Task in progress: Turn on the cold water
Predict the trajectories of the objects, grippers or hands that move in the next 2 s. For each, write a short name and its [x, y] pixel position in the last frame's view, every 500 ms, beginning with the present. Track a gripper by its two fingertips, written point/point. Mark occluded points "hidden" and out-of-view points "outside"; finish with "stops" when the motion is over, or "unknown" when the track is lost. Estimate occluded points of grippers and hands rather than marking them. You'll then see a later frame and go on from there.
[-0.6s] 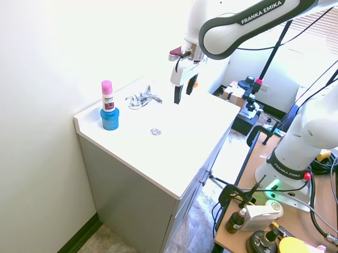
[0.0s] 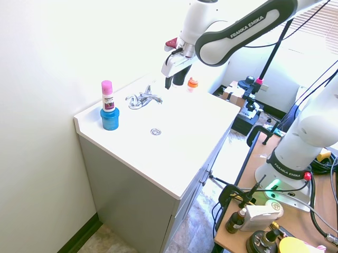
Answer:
robot gripper: [167, 89]/[181, 80] [151, 76]/[165, 68] [148, 80]/[162, 71] [151, 83]/[164, 74] [152, 85]/[165, 75]

